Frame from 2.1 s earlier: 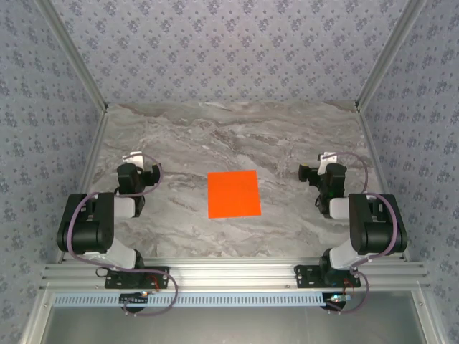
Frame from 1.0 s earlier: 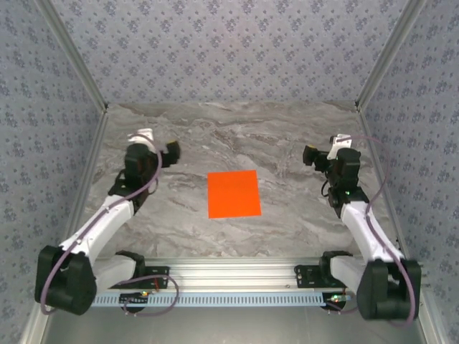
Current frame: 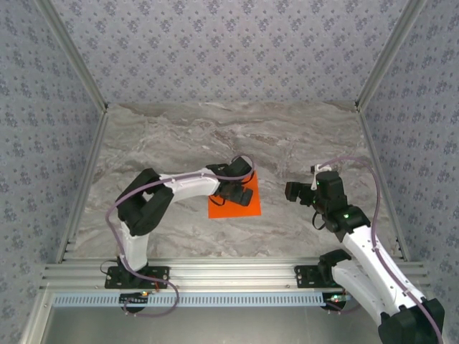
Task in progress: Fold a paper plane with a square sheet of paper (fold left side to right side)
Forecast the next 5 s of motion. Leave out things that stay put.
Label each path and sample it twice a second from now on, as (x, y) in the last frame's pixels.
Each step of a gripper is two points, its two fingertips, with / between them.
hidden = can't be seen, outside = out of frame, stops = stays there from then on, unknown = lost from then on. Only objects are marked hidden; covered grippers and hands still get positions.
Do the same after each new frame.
orange paper sheet: (234, 193) (230, 188) (229, 186) (230, 186) (230, 186) (229, 186) (231, 175) (237, 155) (228, 157) (226, 163) (229, 173)
robot's left gripper: (222, 190)/(244, 198) (219, 185)/(241, 192) (213, 178)/(236, 184) (209, 196)/(228, 193) (211, 198)/(228, 194) (211, 198)/(227, 194) (189, 180)/(203, 172) (191, 157)/(198, 158) (207, 157)/(211, 162) (210, 158)/(210, 158) (211, 175)/(211, 175)
robot's right gripper: (290, 185)/(315, 187) (289, 186)/(315, 188) (265, 182)/(289, 183) (234, 165)/(257, 164) (230, 174)/(251, 172) (227, 183)/(237, 181) (230, 175)/(234, 174) (237, 153)/(240, 152) (228, 159)/(229, 158) (232, 158)/(234, 156) (248, 166)/(263, 164)

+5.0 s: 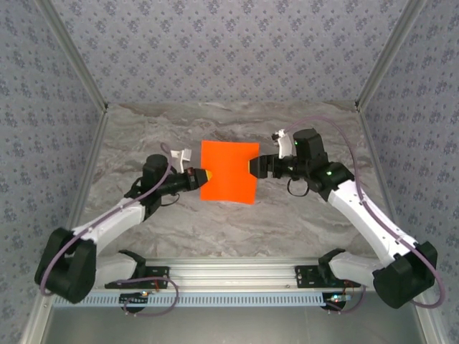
orange paper sheet: (229, 171) (228, 186) (233, 185) (237, 184) stops
robot's left gripper: (211, 174)/(211, 174) (212, 187)/(212, 187) (211, 186)/(216, 184) (226, 180)/(235, 176) (228, 181)/(235, 178) (229, 182)/(235, 180) (218, 181)/(230, 177) (220, 187)/(234, 183) stops
robot's right gripper: (248, 166)/(263, 163) (244, 180)/(248, 180) (243, 189)/(246, 189) (242, 189)/(246, 189) (240, 172)/(248, 174) (236, 175)/(238, 176) (243, 177)/(243, 177) (247, 180)/(247, 180) (246, 179)/(252, 180) (253, 173)/(261, 174) (256, 179)/(264, 179)

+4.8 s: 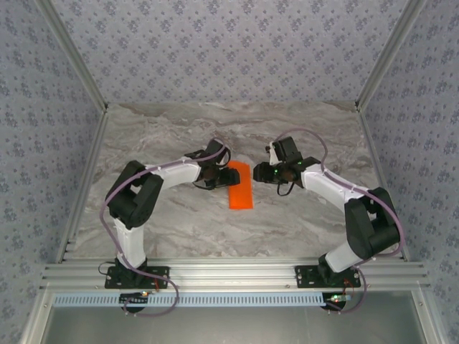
robot's left gripper: (222, 186)/(236, 183) (222, 186)/(237, 184) (222, 186)/(237, 184) (222, 186)/(238, 184) (222, 186)/(238, 184) (222, 186)/(238, 184) (222, 186)/(238, 184) (222, 183)/(237, 181) (241, 180)/(246, 179) (235, 187)/(238, 187) (228, 187)/(231, 187)
robot's right gripper: (255, 176)/(263, 177) (256, 179)/(265, 180) (254, 183)/(262, 183) (252, 185)/(260, 186) (250, 185)/(258, 186) (249, 186)/(249, 187) stops

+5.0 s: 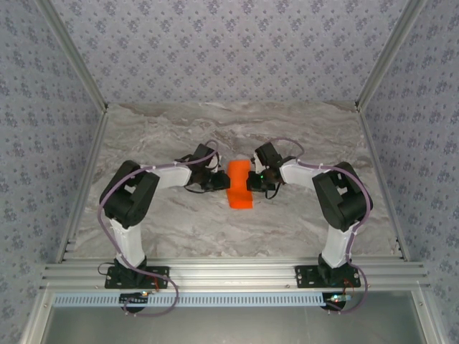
robot's left gripper: (226, 187)/(229, 186) (234, 179)/(236, 178) (234, 182)/(237, 182) (233, 184)/(235, 183) (233, 184)/(235, 183) (234, 187)/(237, 186) (235, 192)/(237, 191) (235, 206)/(237, 206) (236, 214)/(238, 214) (232, 195)/(235, 194) (237, 195)/(239, 194)
robot's right gripper: (249, 189)/(249, 189) (248, 189)/(249, 189) (248, 189)/(249, 189) (246, 180)/(247, 181) (240, 173)/(240, 173) stops

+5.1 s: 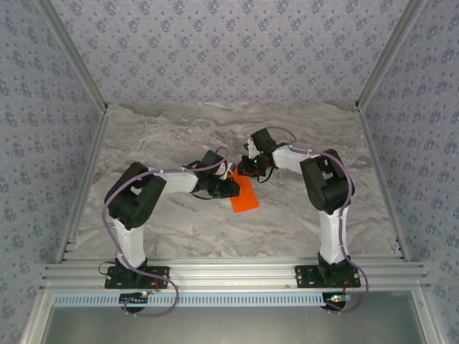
robot's left gripper: (237, 195)/(239, 194) (237, 195)/(239, 195) (237, 195)/(239, 194) (231, 186)/(233, 186) (228, 172)/(230, 171) (217, 160)/(221, 159) (214, 177)/(222, 175) (209, 180)/(218, 177) (209, 180)/(218, 178) (207, 183)/(216, 182) (230, 194)/(241, 201)
robot's right gripper: (238, 174)/(239, 174) (249, 176)/(251, 176) (250, 206)/(251, 206) (251, 206)/(252, 206) (251, 206)/(252, 206) (249, 205)/(252, 205) (245, 196)/(264, 194) (236, 204)/(256, 202) (233, 195)/(250, 197) (240, 184)/(246, 187) (243, 177)/(245, 179)

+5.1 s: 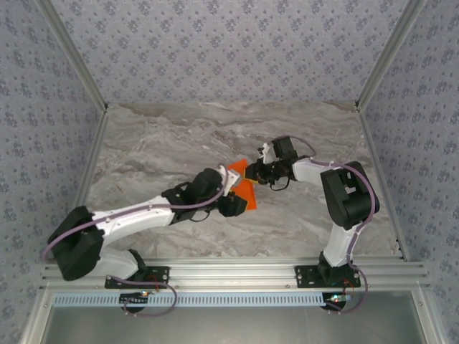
robot's left gripper: (234, 195)/(245, 202) (245, 197)/(259, 209) (245, 196)/(258, 207) (246, 199)/(253, 204) (251, 201)/(251, 201) (245, 199)/(245, 199) (235, 194)/(235, 194) (231, 192)/(231, 192) stops
robot's right gripper: (243, 177)/(245, 178) (242, 177)/(244, 178) (242, 177)/(244, 178) (242, 177)/(244, 179) (242, 177)/(245, 178) (240, 169)/(247, 173) (249, 180)/(254, 182) (248, 204)/(250, 205) stops

